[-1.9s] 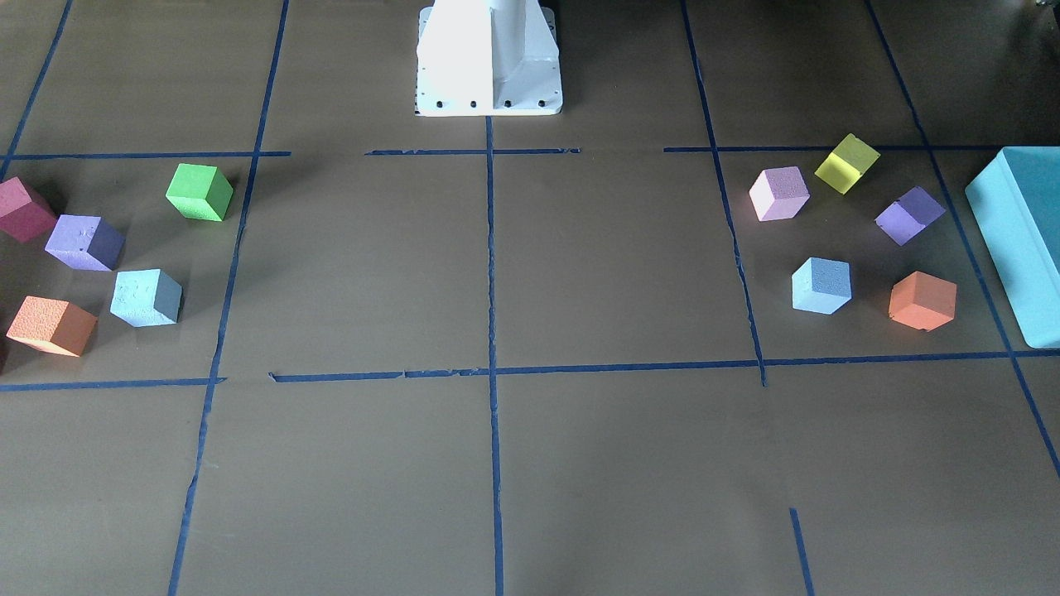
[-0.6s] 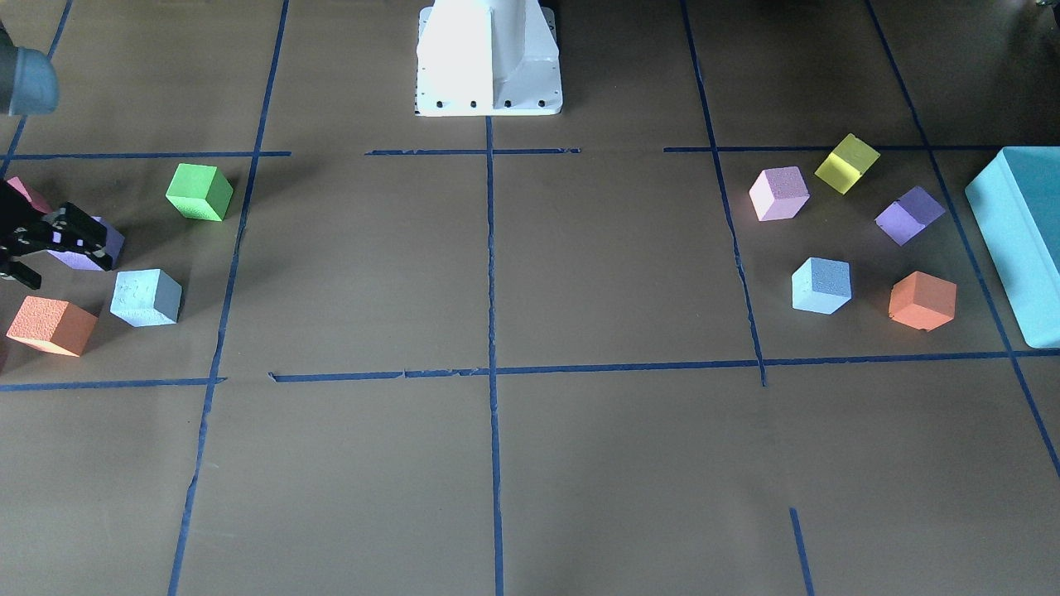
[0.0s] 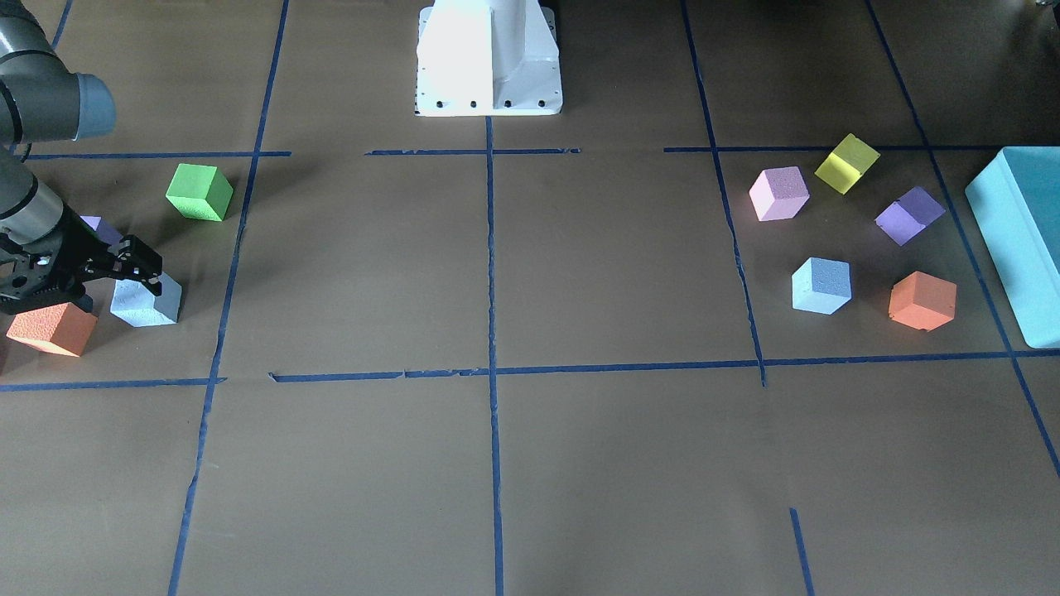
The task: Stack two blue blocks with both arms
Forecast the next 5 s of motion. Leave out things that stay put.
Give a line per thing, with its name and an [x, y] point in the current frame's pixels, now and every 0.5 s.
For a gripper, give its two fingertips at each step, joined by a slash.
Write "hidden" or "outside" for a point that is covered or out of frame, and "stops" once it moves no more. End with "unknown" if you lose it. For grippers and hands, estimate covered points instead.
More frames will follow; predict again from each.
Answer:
light blue block: [146, 298] [143, 299] [180, 296] [301, 285] [421, 273] [480, 267] [487, 265] [495, 264] stops
robot's left gripper: outside outside outside outside outside outside outside outside outside outside/[1026, 192] [951, 229]/[890, 221]
robot's right gripper: [156, 292]/[91, 307] [168, 293]/[107, 306] [170, 297]/[129, 307] [260, 307]/[223, 314] [451, 285]/[415, 284] [505, 268]/[472, 265] [521, 266]/[476, 263] [498, 263]/[434, 262] [244, 300]/[165, 314] outside outside

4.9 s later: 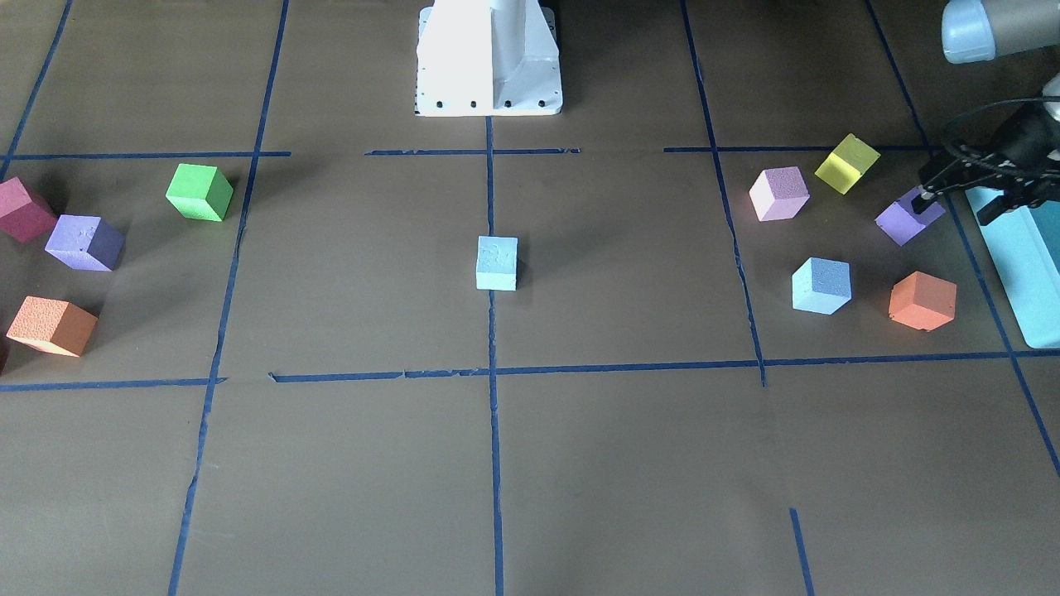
light blue block: [821, 285] [821, 285] [821, 285] [815, 285] [783, 288] [752, 290] [679, 282] [552, 260] [489, 248] [495, 247] [498, 246]
robot's left gripper: [980, 221]/[918, 210] [900, 263]/[840, 255] [871, 283]/[813, 272] [852, 292]/[797, 281] [842, 298]/[798, 291] [810, 301]/[775, 295] [681, 289]/[642, 286] [531, 262]/[492, 261] [511, 254]/[473, 254] [520, 255]/[483, 255] [520, 254]/[483, 253]

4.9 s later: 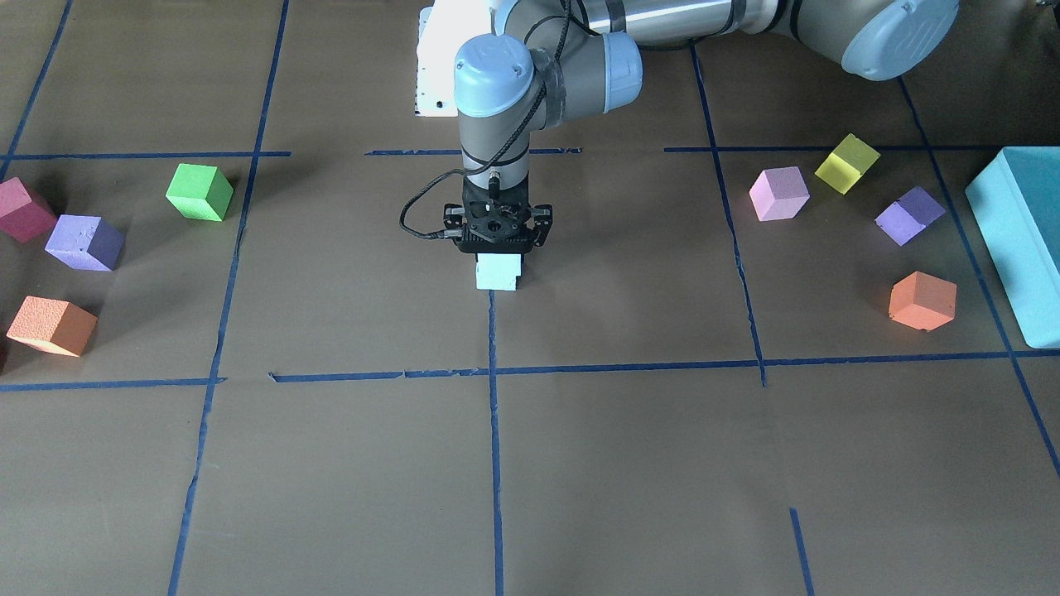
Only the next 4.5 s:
robot's left gripper: [520, 255]/[483, 254] [517, 248]/[481, 245] [522, 245]/[472, 242] [560, 241]/[496, 237] [786, 253]/[717, 237] outside/[1007, 210] outside outside stops

